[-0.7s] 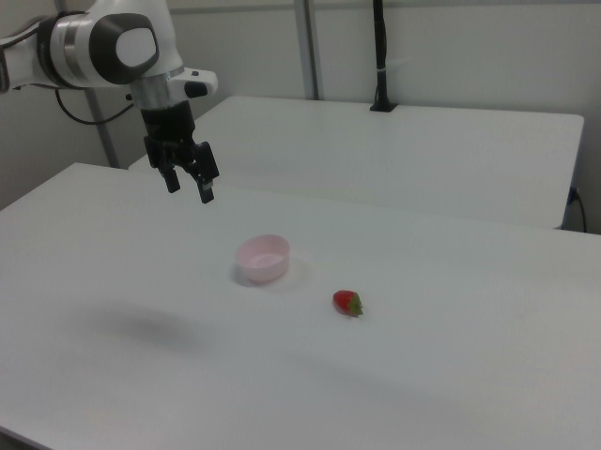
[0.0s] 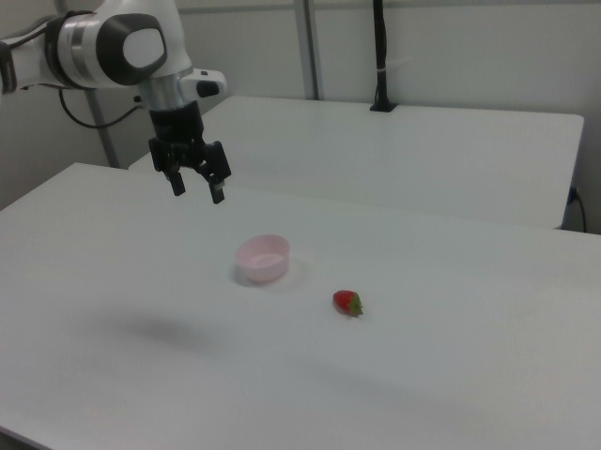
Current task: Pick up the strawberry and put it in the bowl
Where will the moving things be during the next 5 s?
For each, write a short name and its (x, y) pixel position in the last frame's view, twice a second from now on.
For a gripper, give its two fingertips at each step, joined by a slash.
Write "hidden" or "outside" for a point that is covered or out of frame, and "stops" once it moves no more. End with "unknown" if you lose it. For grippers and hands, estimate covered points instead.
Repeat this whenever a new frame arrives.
red strawberry: (347, 303) (347, 303) (348, 301) (349, 296) (354, 289) (374, 270) stops
gripper: (220, 201)/(184, 195) (288, 221)/(243, 220) (347, 262)/(301, 266) (368, 294)/(329, 306) (363, 303)/(347, 308) (351, 287)/(328, 292) (375, 276)/(343, 277) (387, 275)/(358, 269) (390, 274)/(363, 267) (389, 272)/(367, 266) (386, 268)/(368, 264)

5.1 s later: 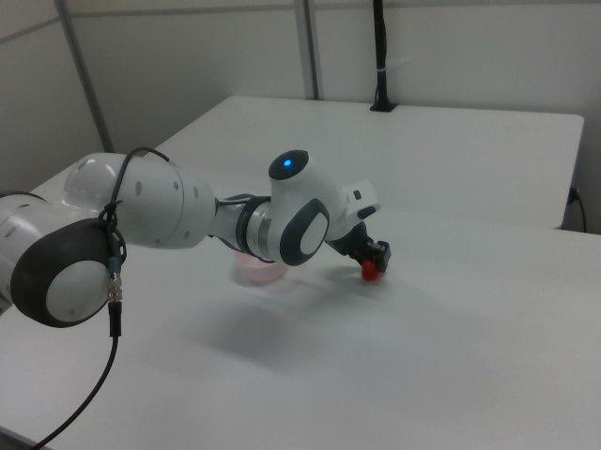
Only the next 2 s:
red strawberry: (371, 268) (334, 265) (297, 261) (259, 258) (256, 257)
gripper: (385, 268)/(367, 264) (337, 237)/(319, 234) (267, 238)/(251, 234) (277, 238)/(247, 230) (231, 203)/(198, 198)

